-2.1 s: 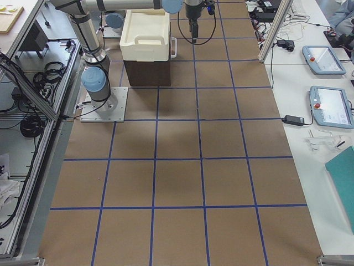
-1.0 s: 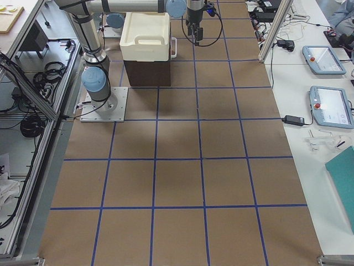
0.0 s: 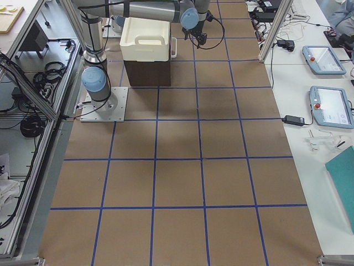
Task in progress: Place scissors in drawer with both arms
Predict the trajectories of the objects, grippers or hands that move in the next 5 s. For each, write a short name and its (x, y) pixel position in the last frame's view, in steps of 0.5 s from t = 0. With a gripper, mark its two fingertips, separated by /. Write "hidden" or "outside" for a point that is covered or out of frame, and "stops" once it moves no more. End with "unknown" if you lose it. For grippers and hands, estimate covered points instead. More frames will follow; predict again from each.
robot's left gripper: outside outside outside (205, 1)/(194, 3) (206, 7)/(196, 8) (206, 9)/(196, 9) (206, 10)/(196, 10) (205, 11)/(196, 10) (202, 10)/(199, 10) stops
robot's right gripper: (186, 40)/(197, 48) (183, 41)/(195, 49) (182, 43)/(195, 49) (180, 45)/(193, 51) (176, 46)/(189, 51) (175, 46)/(187, 51) (174, 43)/(187, 49) (174, 46)/(186, 51) (175, 48)/(187, 53) stops

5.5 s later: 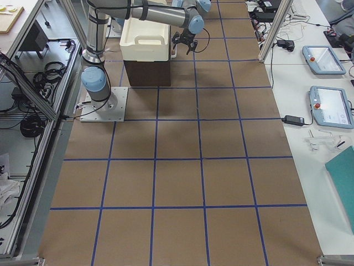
wooden drawer with white handle: (158, 49) (160, 49) (162, 49) (164, 50) (168, 50) (172, 50) (176, 51) (179, 51) (183, 51) stops
robot's left gripper: (205, 8)/(201, 8) (205, 8)/(202, 7) (205, 3)/(201, 3) outside stops
robot's right gripper: (174, 49)/(186, 54) (177, 49)/(189, 53) (179, 49)/(192, 53) (182, 49)/(195, 53) (185, 50)/(198, 53) (190, 50)/(203, 53) (194, 50)/(207, 53) (198, 51)/(211, 54) (201, 51)/(214, 54) stops

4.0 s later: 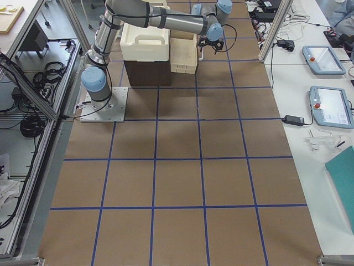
robot's left gripper: outside outside outside outside outside outside (204, 5)/(199, 5) (201, 12)/(196, 12) (196, 22)/(192, 22) (191, 32)/(186, 31) (189, 38)/(184, 37)
robot's right gripper: (201, 51)/(214, 54) (202, 50)/(215, 52) (203, 50)/(216, 52) (205, 49)/(218, 52) (205, 46)/(219, 48) (203, 35)/(218, 38) (197, 26)/(210, 32) (189, 25)/(199, 35) (188, 25)/(194, 37) (186, 26)/(190, 38) (186, 27)/(188, 39)

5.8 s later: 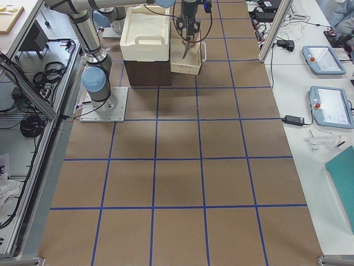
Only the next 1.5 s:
robot's left gripper: (193, 38)/(182, 37) (198, 20)/(186, 22) outside/(192, 1) outside

